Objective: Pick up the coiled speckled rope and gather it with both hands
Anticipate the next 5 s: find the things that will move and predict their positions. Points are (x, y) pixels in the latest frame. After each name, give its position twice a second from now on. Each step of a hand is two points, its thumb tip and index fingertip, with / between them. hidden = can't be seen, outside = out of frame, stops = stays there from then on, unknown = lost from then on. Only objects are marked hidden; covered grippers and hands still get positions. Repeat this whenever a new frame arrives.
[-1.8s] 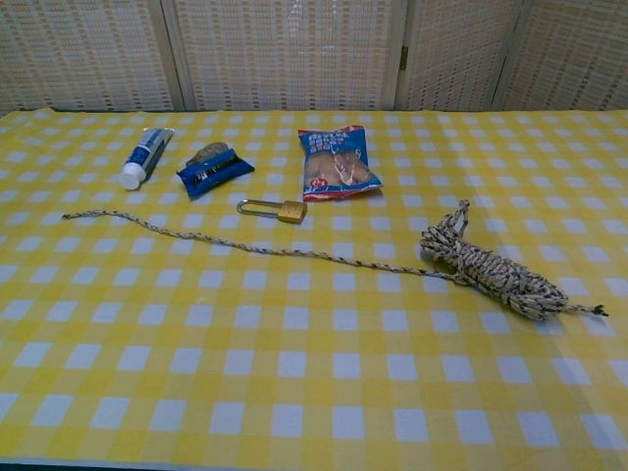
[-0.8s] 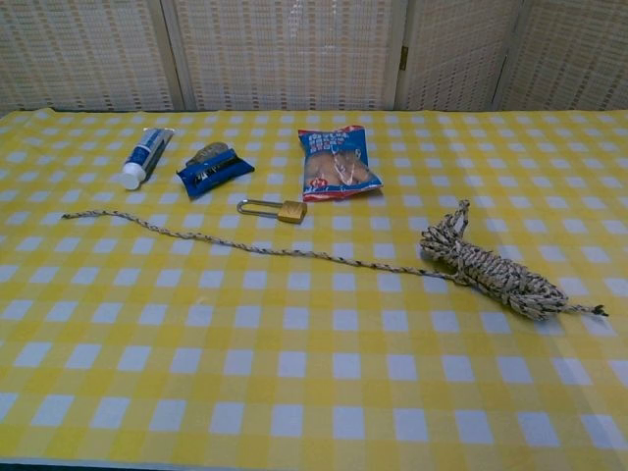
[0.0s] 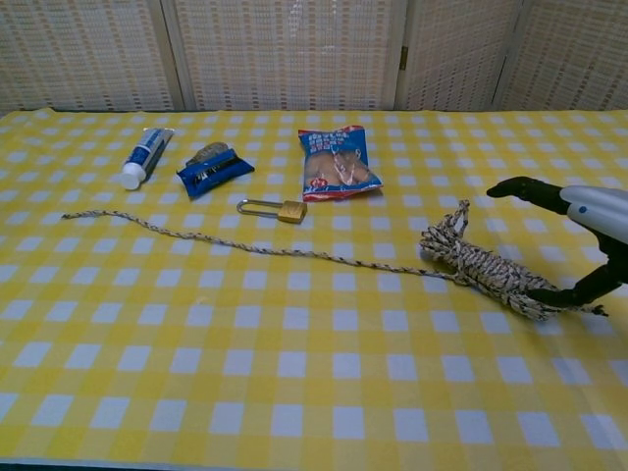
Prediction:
coiled speckled rope: (471, 267) (472, 258) (475, 254) (477, 253) (476, 253) (473, 248) (449, 217) (436, 192) (439, 181) stops
left robot hand: outside outside outside outside outside outside (11, 205)/(46, 141) (107, 214)/(136, 169) (143, 217)/(160, 192) (133, 219)/(144, 203) (121, 221)/(127, 210)
right robot hand: (528, 293)/(488, 193) (524, 277)/(493, 185) (526, 276)/(491, 191) (520, 280)/(486, 218) (509, 273)/(486, 235) (500, 262)/(485, 234) (476, 226)/(464, 200) (464, 199)/(451, 171) (465, 188)/(454, 161) stops

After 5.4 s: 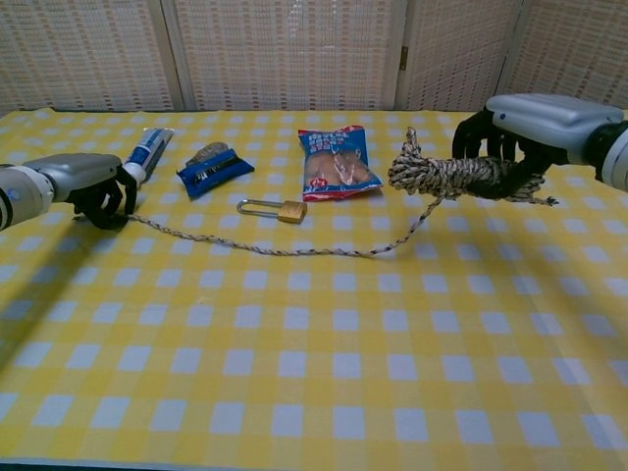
coiled speckled rope: (442, 181) (444, 181) (426, 174) (302, 223) (246, 207) (262, 150) (299, 74) (324, 34) (337, 21) (337, 25) (296, 101)
left robot hand: (126, 220)/(129, 212) (129, 212)/(129, 205) (132, 187)/(132, 181) (179, 106)/(179, 96) (269, 51)/(269, 41) (268, 48)/(267, 38) (195, 111)/(195, 100) (142, 166)/(141, 156) (138, 175)/(138, 166) (143, 164)/(143, 155) (172, 103)/(173, 93)
right robot hand: (468, 187)/(457, 160) (470, 187)/(460, 160) (453, 182)/(444, 152) (343, 240)/(325, 199) (267, 230)/(263, 190) (268, 165)/(276, 132) (300, 84)/(320, 56) (333, 24)/(351, 1) (351, 6)/(367, 0) (348, 11)/(360, 0) (307, 107)/(309, 71)

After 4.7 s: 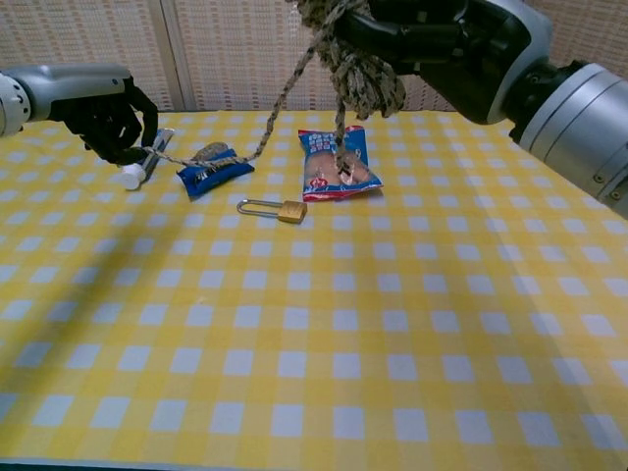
coiled speckled rope: (333, 35) (271, 144) (237, 180) (244, 144) (296, 62) (314, 32) (297, 54) (259, 116) (236, 170) (216, 184) (235, 158)
left robot hand: (145, 153)/(146, 144) (189, 69)/(190, 59) (255, 61)/(256, 50) (261, 81)/(262, 71) (172, 105)/(172, 94) (129, 127)/(127, 116) (145, 126)/(144, 116) (172, 126)/(176, 107) (204, 112)/(211, 94) (244, 94)/(248, 87) (264, 71)/(267, 64)
right robot hand: (335, 24)/(343, 0) (289, 162)/(286, 118) (247, 199)/(253, 160) (247, 154)/(262, 127) (298, 57)/(319, 41) (314, 17)/(339, 3) (300, 61)/(310, 13) (278, 132)/(275, 80) (260, 188)/(249, 140) (234, 201)/(229, 160) (242, 174)/(249, 137)

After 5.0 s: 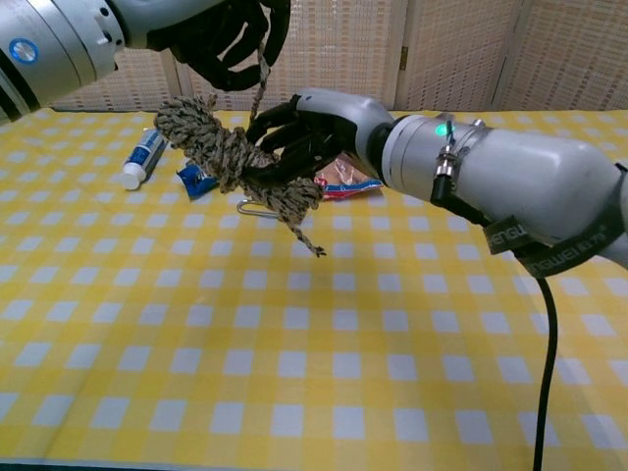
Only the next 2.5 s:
coiled speckled rope: (235, 158) (249, 112) (267, 64) (277, 42) (299, 46) (335, 41)
left robot hand: (264, 71)/(267, 64) (245, 74)/(253, 64) (219, 70)/(218, 58) (203, 81)/(202, 70) (174, 116)/(207, 65) (98, 134)/(122, 85)
right robot hand: (242, 174)/(249, 137) (250, 126)/(266, 94) (262, 80)/(282, 52) (276, 50)/(296, 22) (299, 61)/(316, 23) (333, 59)/(347, 17)

